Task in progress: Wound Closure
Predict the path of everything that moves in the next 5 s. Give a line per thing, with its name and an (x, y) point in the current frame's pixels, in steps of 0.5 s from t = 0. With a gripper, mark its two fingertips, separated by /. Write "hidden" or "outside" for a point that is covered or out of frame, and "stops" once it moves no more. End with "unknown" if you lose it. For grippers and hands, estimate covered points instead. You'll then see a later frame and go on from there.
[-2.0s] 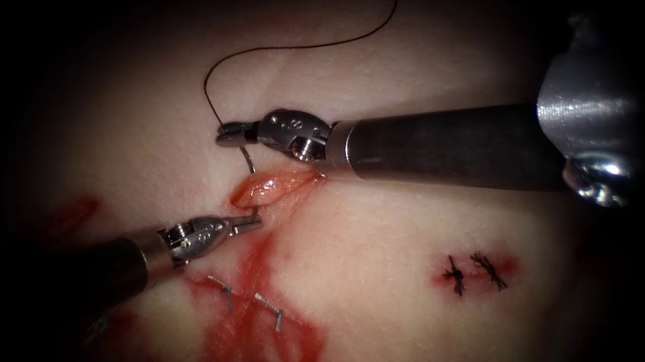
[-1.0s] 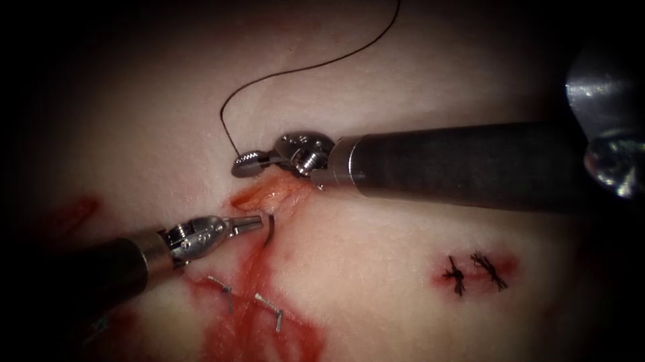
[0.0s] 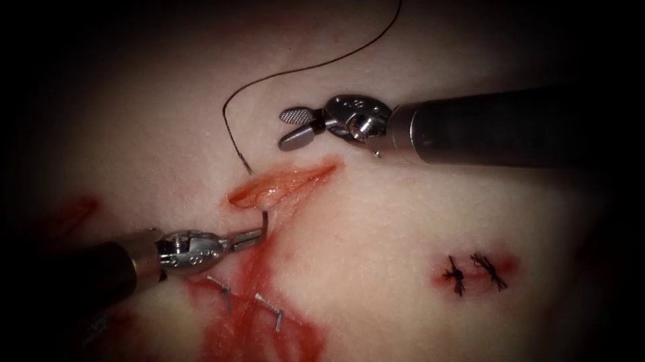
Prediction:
curved suture needle: (259, 203) (258, 202) (258, 201) (256, 200) (255, 217) (247, 203) (234, 160) (221, 118) (253, 135) (276, 155) (275, 159)
black suture thread: (292, 72) (292, 71) (292, 70) (297, 68) (307, 84) (295, 97) (267, 99) (238, 100) (237, 103) stops
left gripper: (261, 230)/(263, 238) (251, 212)/(260, 244) (262, 206)/(274, 238) (262, 211)/(269, 230) (264, 232)/(266, 246) (257, 224)/(260, 238) (245, 188)/(249, 203) (232, 153)/(238, 169) (267, 167)/(273, 181) (294, 183)/(299, 195) (292, 183)/(296, 196)
right gripper: (280, 116)/(280, 146) (278, 119)/(278, 149) (278, 119)/(278, 149) (274, 115)/(273, 148) (278, 118)/(277, 142) (284, 120)/(284, 140) (290, 119)/(291, 144) (295, 118)/(298, 148) (299, 118)/(300, 145) (298, 121)/(298, 145) (289, 129)/(289, 152)

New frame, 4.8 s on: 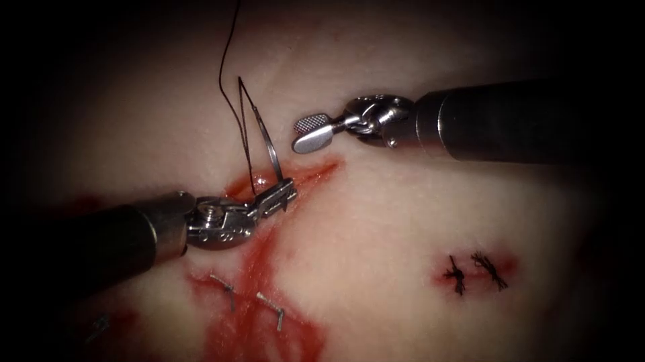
curved suture needle: (273, 157) (277, 163) (280, 169) (282, 170) (281, 168) (283, 174) (284, 181) (285, 186) (283, 188) (276, 186) (267, 183)
left gripper: (291, 182)/(295, 195) (293, 185)/(297, 197) (295, 187)/(299, 199) (299, 190)/(302, 202) (299, 191)/(302, 202) (287, 194)/(289, 204) (273, 197)/(273, 205) (267, 196)/(266, 203) (266, 192)/(265, 197) (260, 190)/(259, 201) (253, 189)/(251, 206)
right gripper: (294, 126)/(293, 149) (282, 133)/(281, 156) (270, 140)/(269, 163) (266, 145)/(265, 165) (261, 149)/(259, 158) (259, 151)/(257, 159) (258, 152)/(258, 163) (257, 154)/(257, 165) (255, 156)/(255, 167) (248, 149)/(248, 163) (239, 140)/(240, 156)

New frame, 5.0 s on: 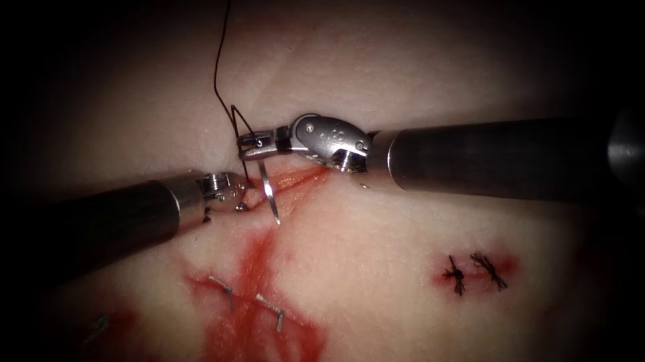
curved suture needle: (267, 183) (250, 174) (248, 172) (249, 179) (249, 178) (249, 173) (247, 176) (247, 178) (248, 179) (250, 181) (254, 185)
black suture thread: (231, 111) (231, 115) (229, 116) (229, 119) (231, 118) (231, 115) (229, 113) (229, 113) (228, 113) (232, 113) (244, 113)
left gripper: (253, 189)/(251, 206) (255, 197)/(253, 205) (256, 196)/(254, 205) (255, 194)/(251, 208) (256, 208)/(254, 218) (257, 229)/(257, 236) (261, 229)/(261, 236) (245, 232)/(245, 239) stops
right gripper: (239, 140)/(240, 156) (227, 136)/(228, 152) (226, 138)/(227, 153) (227, 147)/(228, 162) (229, 148)/(230, 163) (228, 138)/(228, 154) (222, 133)/(222, 148) (222, 136)/(222, 152) (222, 140)/(220, 153) (225, 144)/(223, 156) (235, 150)/(233, 161)

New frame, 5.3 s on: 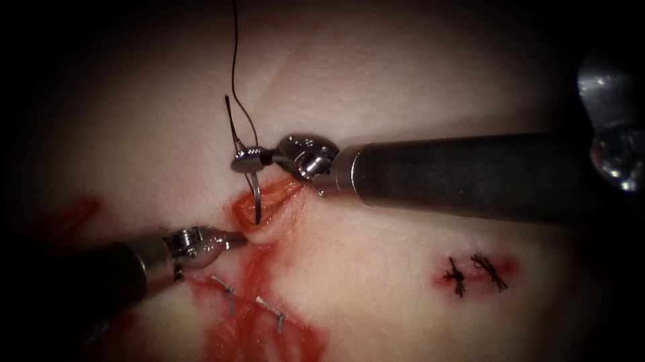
curved suture needle: (253, 188) (245, 194) (251, 198) (255, 200) (256, 200) (256, 202) (255, 207) (254, 212) (254, 208) (254, 198) (254, 196)
black suture thread: (243, 114) (233, 119) (235, 120) (241, 120) (244, 119) (241, 121) (236, 125) (230, 129) stops
left gripper: (246, 237)/(246, 244) (247, 239)/(247, 246) (246, 240)/(246, 248) (246, 242)/(246, 250) (245, 242)/(245, 250) (243, 241)/(243, 249) (241, 239)/(241, 247) (238, 236)/(238, 244) (244, 228)/(246, 244) (257, 215)/(262, 246) (276, 209)/(281, 239)
right gripper: (233, 156)/(231, 166) (220, 164)/(216, 175) (227, 169)/(223, 179) (233, 173)/(229, 181) (236, 173)/(232, 181) (234, 174)/(230, 184) (230, 176)/(226, 190) (225, 177)/(221, 195) (246, 161)/(242, 184) (284, 133)/(279, 163) (295, 126)/(290, 159)

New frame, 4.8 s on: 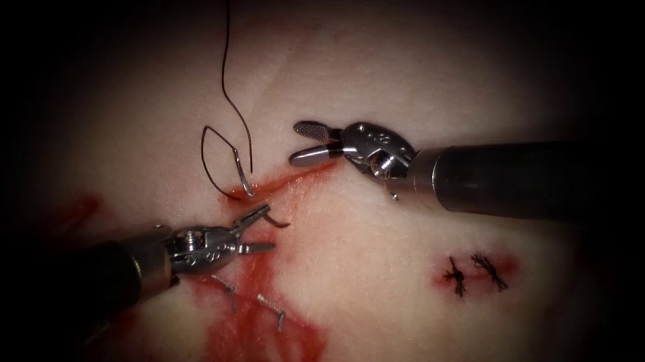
curved suture needle: (254, 196) (254, 195) (252, 203) (257, 242) (227, 277) (205, 244) (185, 276) (188, 297) (187, 297) (182, 251) (170, 209)
black suture thread: (229, 127) (229, 127) (229, 128) (235, 130) (239, 131) (237, 117) (232, 125) (233, 130) (234, 131) (230, 134) (231, 156)
left gripper: (268, 207)/(274, 246) (288, 212)/(290, 227) (282, 225)/(285, 238) (276, 264)/(276, 279) (235, 299)/(231, 315) (201, 288)/(200, 308) (180, 329)/(177, 351) (181, 351)/(177, 360) (180, 352)/(176, 361) (179, 301)/(176, 319) (177, 250)/(176, 268)
right gripper: (294, 127)/(289, 160) (295, 125)/(290, 158) (296, 123)/(289, 152) (292, 129)/(288, 147) (290, 134)/(287, 154) (281, 160)/(285, 203) (274, 189)/(283, 234) (246, 199)/(256, 243) (245, 194)/(247, 209) (256, 199)/(256, 207) (259, 242)/(259, 251)

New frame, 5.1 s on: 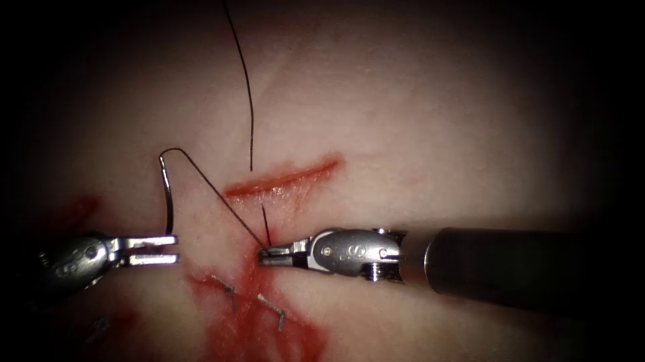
curved suture needle: (167, 201) (152, 216) (71, 207) (74, 205) (81, 203) (89, 203) (111, 175) (134, 211) (105, 188) (76, 164) (87, 169)
black suture thread: (232, 161) (224, 191) (192, 165) (194, 164) (198, 163) (200, 164) (202, 171) (216, 211) (201, 204) (186, 198) (187, 200)
left gripper: (176, 240)/(176, 258) (165, 253)/(168, 271) (81, 240)/(85, 257) (86, 238)/(90, 256) (93, 236)/(97, 253) (100, 237)/(105, 254) (125, 207)/(131, 223) (152, 243)/(159, 259) (124, 215)/(132, 230) (97, 186)/(106, 200) (111, 191)/(120, 205)
right gripper: (259, 252)/(259, 261) (237, 302)/(239, 315) (260, 230)/(271, 279) (259, 203)/(266, 250) (248, 188)/(248, 220) (250, 200)/(250, 207) (247, 248)/(247, 256) (240, 326)/(240, 335) (248, 279)/(252, 308) (256, 232)/(264, 281) (245, 208)/(257, 251)

